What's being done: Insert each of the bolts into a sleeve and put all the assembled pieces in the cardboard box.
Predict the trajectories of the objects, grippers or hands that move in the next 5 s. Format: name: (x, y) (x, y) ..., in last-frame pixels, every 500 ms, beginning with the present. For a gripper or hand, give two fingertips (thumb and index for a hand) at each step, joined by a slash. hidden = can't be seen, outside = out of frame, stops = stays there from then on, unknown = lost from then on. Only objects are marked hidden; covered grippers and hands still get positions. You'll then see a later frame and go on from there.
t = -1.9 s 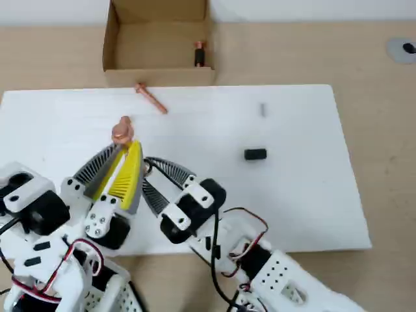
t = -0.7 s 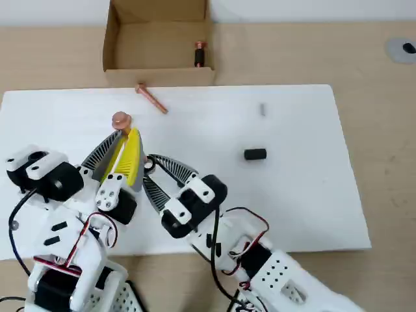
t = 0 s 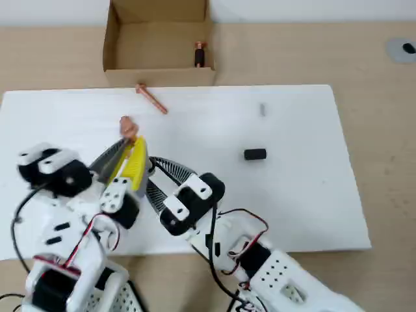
copper-colored bolt: (138, 145) (142, 148) (145, 150) (146, 153) (154, 145) (174, 121) hidden hidden hidden hidden hidden
black sleeve: (149, 167) (154, 162) (154, 163) (153, 162) (159, 151) (177, 126) hidden hidden hidden hidden hidden
left gripper: (127, 138)/(142, 136) (130, 143)/(146, 140) (134, 144)/(150, 144) (132, 145)/(154, 149) (116, 144)/(149, 149) (94, 140)/(129, 140) (80, 134)/(117, 133) (72, 128)/(109, 127) (70, 131)/(107, 130) (74, 142)/(112, 141) (75, 143)/(112, 143)
right gripper: (151, 157)/(142, 173) (157, 153)/(148, 168) (157, 153)/(148, 168) (157, 153)/(148, 168) (164, 142)/(154, 157) (181, 117)/(169, 127) (190, 89)/(177, 97) (193, 60)/(180, 66) (196, 48)/(183, 52) (198, 55)/(183, 60) (203, 55)/(183, 61)

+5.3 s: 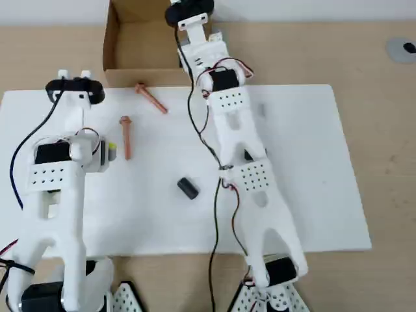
left gripper: (75, 144)/(112, 144) (75, 150)/(113, 151) (75, 152)/(113, 153) (75, 154)/(113, 156) (74, 160)/(112, 162) (71, 166)/(109, 168) (69, 173)/(107, 174) (54, 153)/(92, 148) (65, 155)/(88, 128) (56, 154)/(70, 123) (45, 153)/(55, 124)
right gripper: (205, 55)/(183, 62) (219, 56)/(195, 61) (238, 63)/(212, 67) (255, 80)/(227, 82) (270, 106)/(241, 109) (284, 136)/(253, 140) (298, 166)/(266, 170) (311, 164)/(283, 168) (285, 150)/(274, 169) (268, 144)/(263, 168) (259, 141)/(256, 166)

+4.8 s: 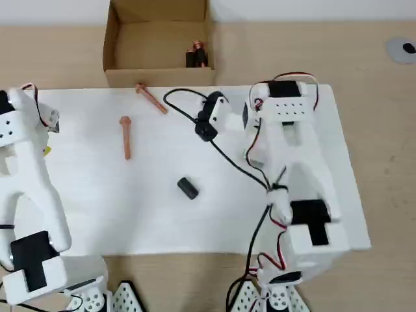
black sleeve: hidden hidden (255, 154) (254, 152) (254, 153) (250, 127) (243, 62) (244, 19) stops
left gripper: (46, 152)/(56, 122) (44, 155)/(53, 127) (44, 157)/(54, 130) (33, 159)/(44, 133) (31, 159)/(42, 134) (31, 159)/(42, 134) (36, 158)/(48, 133) (49, 153)/(66, 131) (14, 150)/(31, 125) (3, 170)/(20, 148) (3, 170)/(20, 148)
right gripper: (260, 141)/(257, 166) (257, 141)/(254, 166) (254, 137)/(252, 160) (253, 142)/(252, 158) (253, 146)/(253, 161) (255, 158)/(254, 172) (252, 153)/(250, 166) (242, 127)/(238, 138) (196, 161)/(182, 177) (187, 173)/(172, 187) (192, 183)/(177, 195)

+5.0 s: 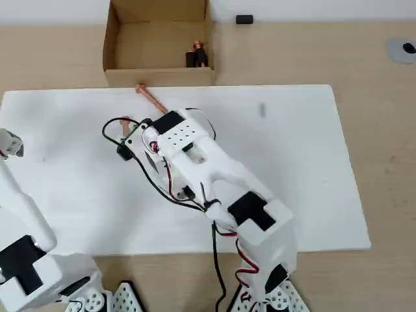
left gripper: (3, 170)/(20, 148) (3, 170)/(20, 148) (27, 153)/(51, 135) (52, 137)/(82, 121) (93, 119)/(119, 112) (114, 113)/(137, 101) (117, 125)/(137, 108) (118, 130)/(138, 117) (117, 122)/(138, 109) (118, 125)/(138, 113) (119, 130)/(136, 122)
right gripper: (192, 183)/(177, 195) (192, 183)/(180, 193) (221, 139)/(208, 147) (249, 96)/(236, 101) (283, 85)/(269, 87) (288, 86)/(273, 88) stops

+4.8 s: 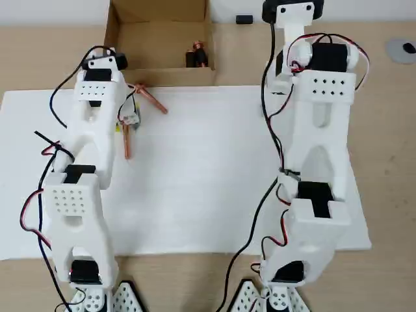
black sleeve: hidden hidden hidden hidden hidden hidden (173, 167) (150, 181) (150, 182) (150, 183) (152, 184)
copper-colored bolt: (127, 137) (127, 137) (113, 110) (105, 92) (112, 111) (91, 133) (83, 148) (111, 166) (126, 174) (136, 173) (144, 171)
left gripper: (118, 130)/(138, 120) (120, 129)/(135, 126) (106, 100)/(121, 96) (98, 77)/(113, 73) (104, 86)/(121, 83) (79, 119)/(99, 117) (66, 139)/(86, 137) (91, 155)/(110, 151) (107, 162)/(127, 162) (119, 160)/(139, 163) (130, 158)/(149, 162)
right gripper: (287, 86)/(272, 87) (287, 86)/(272, 87) (288, 82)/(274, 83) (289, 83)/(275, 85) (278, 104)/(263, 109) (226, 132)/(211, 141) (178, 158)/(165, 171) (153, 170)/(142, 186) (153, 171)/(142, 187) (154, 172)/(144, 188) (155, 174)/(146, 190)

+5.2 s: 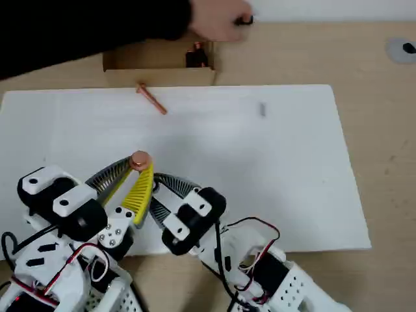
black sleeve: (244, 19) (249, 27) (278, 40) (213, 161) stops
copper-colored bolt: (146, 170) (149, 171) (152, 165) (154, 165) (150, 169) (147, 172) (146, 173) (149, 178) (151, 178) (153, 182) (177, 164)
left gripper: (132, 157)/(151, 163) (136, 157)/(154, 164) (141, 149)/(159, 156) (144, 149)/(161, 157) (139, 154)/(157, 162) (134, 159)/(153, 166) (133, 160)/(151, 167) (137, 168)/(155, 177) (140, 167)/(159, 175) (130, 161)/(160, 169) (81, 148)/(112, 148)
right gripper: (156, 174)/(146, 190) (158, 174)/(148, 190) (159, 175)/(148, 190) (159, 175)/(148, 191) (158, 175)/(148, 191) (157, 175)/(147, 191) (157, 175)/(147, 191) (158, 174)/(148, 190) (159, 174)/(149, 190) (160, 174)/(149, 190) (181, 154)/(167, 169)
human hand: (242, 33)/(248, 17) (244, 34)/(256, 19) (273, 44)/(281, 33) (217, 121)/(239, 116) outside outside outside outside outside outside outside

